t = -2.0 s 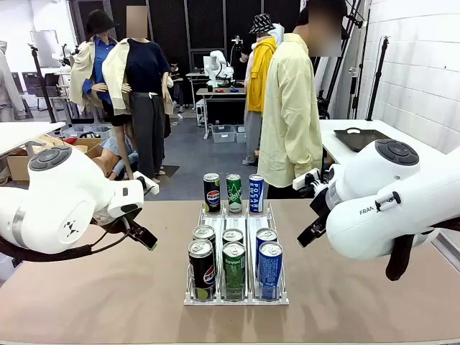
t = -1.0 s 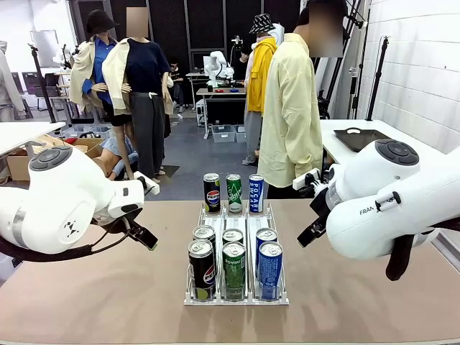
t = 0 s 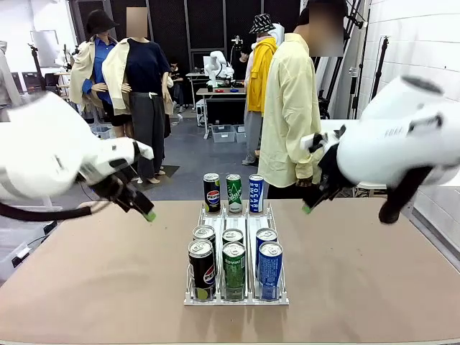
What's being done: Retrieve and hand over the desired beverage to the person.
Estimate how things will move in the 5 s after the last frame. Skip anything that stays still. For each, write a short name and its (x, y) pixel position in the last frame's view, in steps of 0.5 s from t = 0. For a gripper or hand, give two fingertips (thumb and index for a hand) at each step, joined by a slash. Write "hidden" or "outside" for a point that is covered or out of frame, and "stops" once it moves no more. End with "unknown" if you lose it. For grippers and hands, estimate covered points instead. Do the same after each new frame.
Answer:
black tray: hidden (364, 141) (366, 140) (368, 138) (362, 122) (336, 123) (298, 129) (273, 136) (253, 143) (233, 149) (227, 150)
hand on the left: (310, 183)/(306, 186) (359, 135)/(360, 142) (369, 138)/(368, 145) (379, 140)/(376, 148) (366, 126)/(363, 132) (321, 122)/(317, 131) (268, 124)/(265, 135) (240, 129)/(236, 141) (218, 136)/(213, 146) (196, 142)/(190, 151) (191, 144)/(186, 153)
hand on the right: outside (321, 111)/(324, 116) outside outside (349, 109)/(353, 112) (340, 111)/(346, 116) (316, 118)/(324, 124) (298, 125)/(306, 132) (283, 132)/(290, 141) (268, 138)/(275, 149) (263, 138)/(270, 150)
robot's left gripper: (151, 222)/(129, 211) (113, 172)/(104, 180) (55, 143)/(57, 163) (40, 149)/(48, 169) stops
robot's right gripper: (327, 200)/(304, 213) (356, 169)/(340, 165) (395, 153)/(396, 134) (405, 160)/(416, 139) stops

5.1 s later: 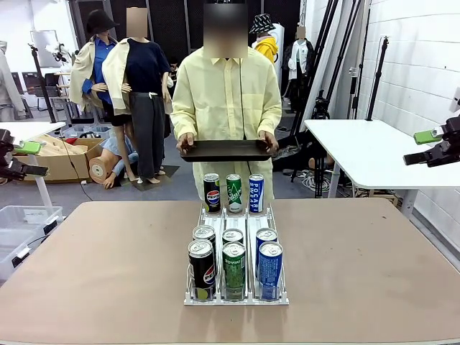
blue Pocari Sweat can: (256, 193) (256, 193) (256, 193) (256, 193) (256, 193) (256, 193) (256, 193) (257, 193) (262, 166) (259, 137) (260, 130)
hand on the left: (190, 144)/(185, 153) (190, 145)/(183, 155) (191, 147)/(185, 156) (193, 147)/(189, 155) (190, 150)/(187, 157) (187, 155)/(183, 160) stops
hand on the right: (262, 138)/(270, 150) (262, 140)/(269, 152) (264, 140)/(271, 153) (270, 141)/(276, 154) (264, 155)/(274, 166) (256, 172)/(270, 182) (247, 185)/(264, 189) (249, 184)/(266, 187) (255, 155)/(272, 159) (251, 128)/(268, 132) (251, 123)/(270, 125)

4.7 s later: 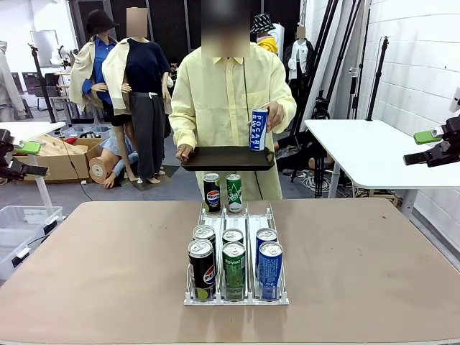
blue Pocari Sweat can: (258, 129) (261, 130) (261, 131) (262, 132) (261, 143) (260, 167) (258, 186) (257, 194) stops
hand on the right: (250, 122)/(268, 125) (252, 123)/(271, 125) (253, 124)/(271, 126) (253, 126)/(272, 127) (253, 136)/(272, 139) (252, 158)/(270, 162) (251, 177)/(268, 180) (250, 183)/(269, 188) (263, 166)/(273, 177) (269, 155)/(272, 166) (269, 155)/(271, 164)

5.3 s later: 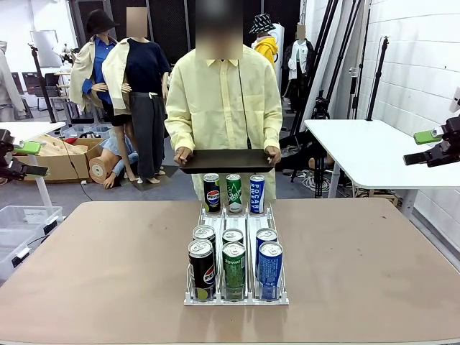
black tray: (226, 161) (230, 159) (234, 157) stops
hand on the left: (183, 159)/(180, 165) (186, 157)/(183, 162) (190, 154)/(187, 160) stops
hand on the right: (270, 155)/(272, 164) (274, 153)/(275, 163) (278, 151)/(279, 161) (279, 150)/(280, 160) (279, 149)/(280, 160) (279, 149)/(280, 160) (279, 149)/(280, 160) (279, 150)/(280, 160) (279, 150)/(281, 160) (279, 150)/(281, 160) outside
robot's right gripper: (405, 161)/(414, 140) (405, 161)/(414, 140) (405, 161)/(414, 140) (393, 166)/(400, 146) (362, 184)/(358, 171) (337, 192)/(324, 184) (319, 202)/(299, 200) (306, 219)/(281, 224) (296, 235)/(270, 242) (286, 242)/(258, 252) (285, 246)/(257, 259)

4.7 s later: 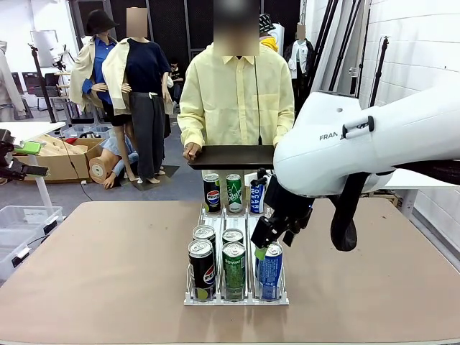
blue Pocari Sweat can: (270, 271) (270, 271) (270, 271) (270, 271) (270, 271) (271, 271) (272, 271) (272, 271) (272, 271) (273, 265) (287, 244)
robot's right gripper: (285, 244)/(258, 256) (284, 247)/(255, 260) (285, 244)/(255, 258) (284, 244)/(254, 256) (286, 249)/(257, 261) (287, 251)/(258, 262) (280, 256)/(261, 264) (280, 257)/(261, 264) (280, 257)/(261, 264) (279, 255)/(260, 263) (292, 234)/(272, 242)

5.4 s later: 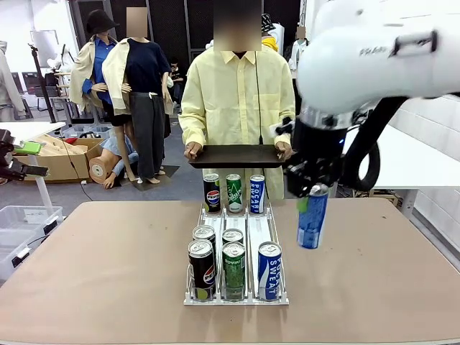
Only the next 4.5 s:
black tray: (236, 156) (236, 156) (235, 156) (234, 155) (234, 150) (236, 147) (240, 152) (239, 164) (238, 172) (237, 181)
blue Pocari Sweat can: (313, 216) (356, 189) (374, 189) (393, 189) stops
hand on the left: (193, 153)/(190, 158) (193, 153)/(190, 158) (192, 153)/(189, 158) (190, 153)/(188, 158) (189, 149)/(186, 153) (188, 145)/(184, 150) (186, 148)/(180, 153) (179, 161)/(172, 167) (176, 170)/(169, 174) (174, 178)/(166, 182)
hand on the right: (281, 149)/(282, 159) (280, 149)/(282, 158) (279, 148)/(281, 158) (278, 148)/(280, 157) (280, 143)/(282, 152) (284, 139)/(287, 148) (292, 144)/(296, 153) (296, 155)/(300, 164) (298, 162)/(303, 171) (300, 169)/(306, 178)
robot's right gripper: (317, 205)/(298, 213) (362, 176)/(344, 181) (400, 175)/(383, 181) stops

